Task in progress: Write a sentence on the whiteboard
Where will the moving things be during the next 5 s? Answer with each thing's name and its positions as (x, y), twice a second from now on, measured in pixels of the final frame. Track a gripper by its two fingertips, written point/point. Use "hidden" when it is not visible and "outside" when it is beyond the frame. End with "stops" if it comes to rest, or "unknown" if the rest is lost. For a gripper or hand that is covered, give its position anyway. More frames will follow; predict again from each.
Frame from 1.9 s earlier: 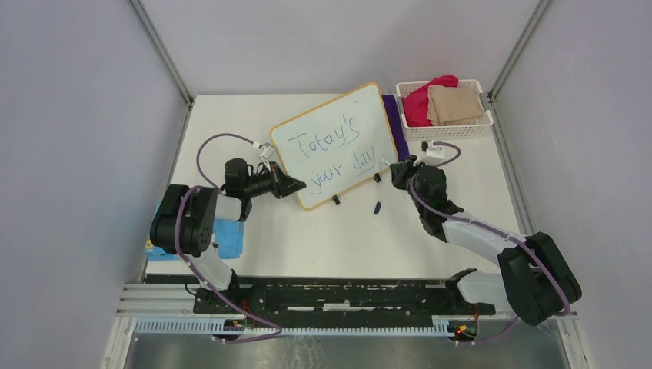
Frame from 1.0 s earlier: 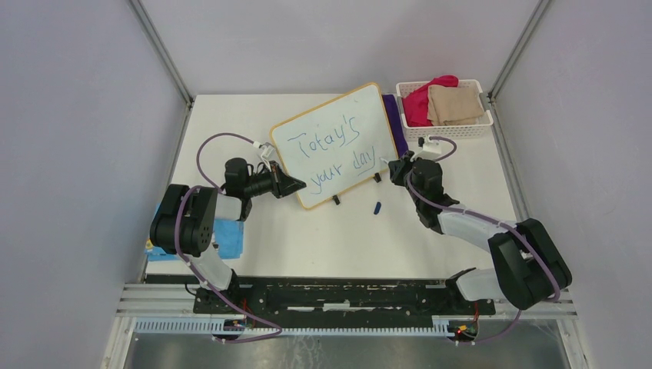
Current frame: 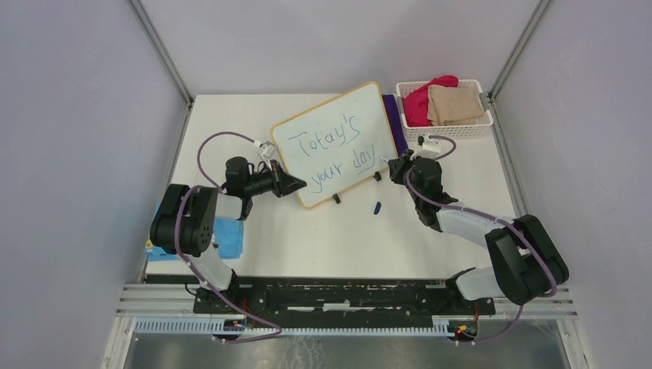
white marker pen: (390, 163) (390, 163) (391, 163) (396, 163) (403, 167) (406, 172) (406, 178) (417, 182) (426, 184) (433, 186) (440, 187)
robot's left gripper: (305, 183)/(306, 183) (305, 183)/(306, 183) (305, 182)/(306, 183) (305, 182)/(306, 183) (302, 188)/(307, 190) (276, 177)/(296, 181) (225, 173)/(251, 164) (282, 191)/(309, 195) (333, 195)/(362, 207) (366, 199)/(388, 209) (370, 204)/(384, 210)
robot's right gripper: (391, 161)/(393, 161) (391, 161)/(393, 161) (391, 161)/(393, 161) (395, 159)/(398, 159) (404, 165)/(406, 166) (408, 170)/(411, 171) (407, 177)/(409, 176) (413, 181)/(416, 181) (437, 183)/(440, 183) (442, 186)/(445, 186) (442, 186)/(445, 187)

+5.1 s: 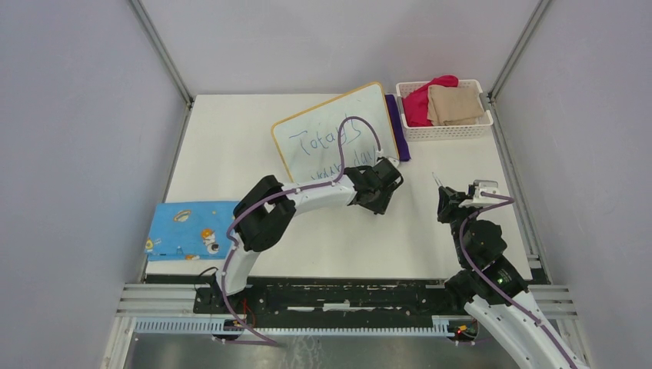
white marker pen: (441, 188) (441, 188) (440, 189) (439, 190) (439, 190) (439, 190) (439, 190) (437, 187) (417, 174) (369, 162) (340, 177)
blue marker cap: (377, 208) (377, 208) (375, 208) (363, 223) (358, 230) (357, 231) (357, 231) (353, 224) (333, 193) (296, 140) (287, 131)
robot's left gripper: (369, 204)/(382, 209) (372, 203)/(383, 207) (374, 205)/(378, 206) (359, 220)/(361, 220) (352, 228)/(360, 231) (353, 228)/(361, 233) (354, 228)/(361, 232) (356, 228)/(357, 229) (335, 179)/(337, 180) (297, 133)/(298, 132) (282, 125)/(282, 124)
robot's right gripper: (441, 187)/(444, 187) (441, 187)/(444, 187) (440, 188)/(443, 188) (439, 188)/(442, 188) (439, 188)/(442, 188) (439, 188)/(442, 188) (439, 188)/(442, 188) (439, 188)/(441, 189) (421, 168)/(424, 167) (359, 162)/(362, 160) (341, 181)/(344, 179)

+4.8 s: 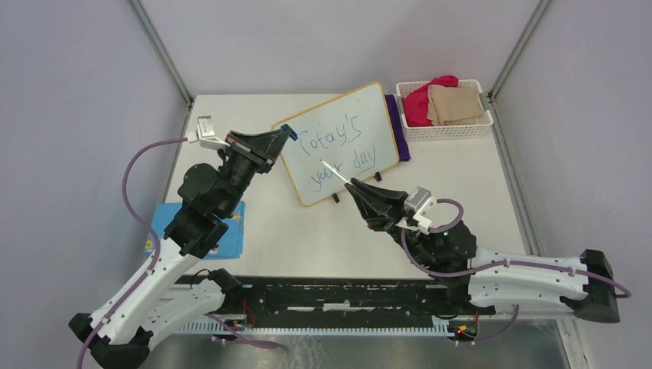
white marker pen: (344, 179) (329, 172) (317, 167) (314, 167) (313, 166) (312, 165) (311, 163) (306, 160) (303, 159) (301, 159) (305, 164)
robot's left gripper: (288, 129)/(288, 128) (279, 123)/(279, 122) (278, 128)/(278, 127) (282, 132)/(282, 131) (283, 133)/(283, 132) (282, 133)/(282, 132) (287, 135)/(287, 134) (288, 132)/(288, 132) (286, 132)/(285, 132) (300, 141)/(299, 141) (302, 172)/(304, 173)
robot's right gripper: (347, 182)/(349, 179) (332, 174)/(335, 172) (320, 171)/(323, 168) (317, 171)/(319, 168) (316, 170)/(319, 168) (316, 168)/(319, 165) (313, 167)/(316, 164) (307, 161)/(311, 158) (304, 160)/(307, 158) (302, 154)/(306, 151) (299, 162)/(302, 159)

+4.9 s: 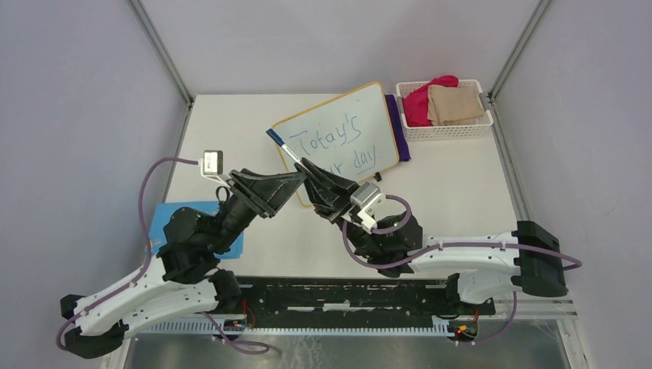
white marker pen: (297, 162) (332, 171) (329, 179) (330, 183) (329, 184) (333, 182) (343, 177) (354, 173) (361, 178) (362, 196) (363, 213)
blue marker cap: (275, 137) (312, 150) (307, 160) (305, 164) (304, 166) (309, 163) (321, 158) (334, 153) (342, 161) (343, 183) (344, 206)
robot's left gripper: (304, 171)/(304, 172) (280, 174)/(292, 175) (310, 171)/(322, 174) (306, 160)/(311, 161) (311, 159)/(312, 159) (319, 157)/(319, 157) (348, 165)/(348, 165) (315, 180)/(329, 181) (275, 172)/(304, 180) (288, 185)/(319, 200) (254, 163)/(287, 167)
robot's right gripper: (297, 161)/(301, 158) (337, 173)/(340, 170) (331, 181)/(334, 178) (332, 184)/(334, 181) (331, 187)/(333, 183) (334, 184)/(336, 181) (339, 175)/(341, 172) (341, 170)/(344, 168) (364, 179)/(367, 177) (369, 210)/(371, 208) (364, 216)/(366, 215)

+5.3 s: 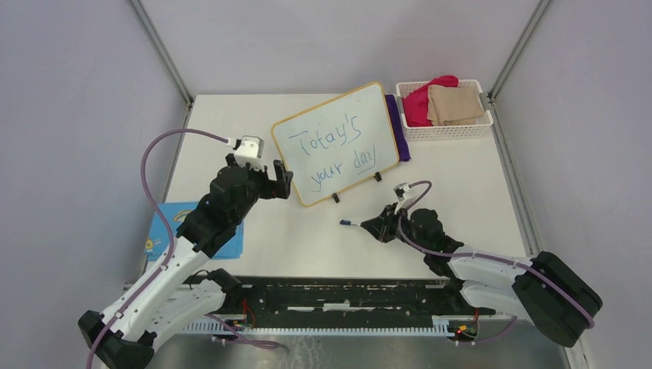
robot's left gripper: (260, 168)/(290, 172) (256, 172)/(285, 176) (254, 172)/(284, 176) (254, 172)/(283, 175) (254, 172)/(284, 176) (255, 172)/(284, 176) (255, 172)/(284, 176) (255, 172)/(284, 176) (255, 172)/(284, 176) (259, 174)/(288, 174) (254, 147)/(284, 137)
robot's right gripper: (362, 223)/(364, 222) (356, 226)/(358, 225) (356, 221)/(358, 221) (358, 224)/(359, 224) (361, 229)/(363, 228) (364, 226)/(369, 225) (379, 222)/(387, 222) (372, 233)/(382, 227) (369, 236)/(378, 230) (378, 212)/(392, 206) (366, 157)/(397, 154)

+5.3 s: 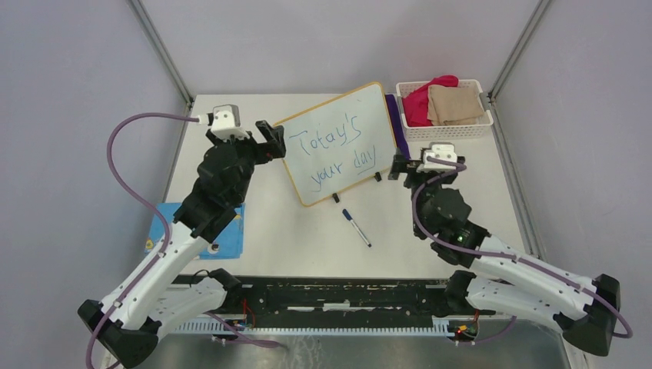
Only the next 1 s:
robot's left gripper: (248, 131)/(280, 126) (256, 140)/(288, 139) (258, 141)/(290, 141)
robot's right gripper: (398, 147)/(435, 147) (403, 163)/(440, 160) (399, 164)/(436, 160)

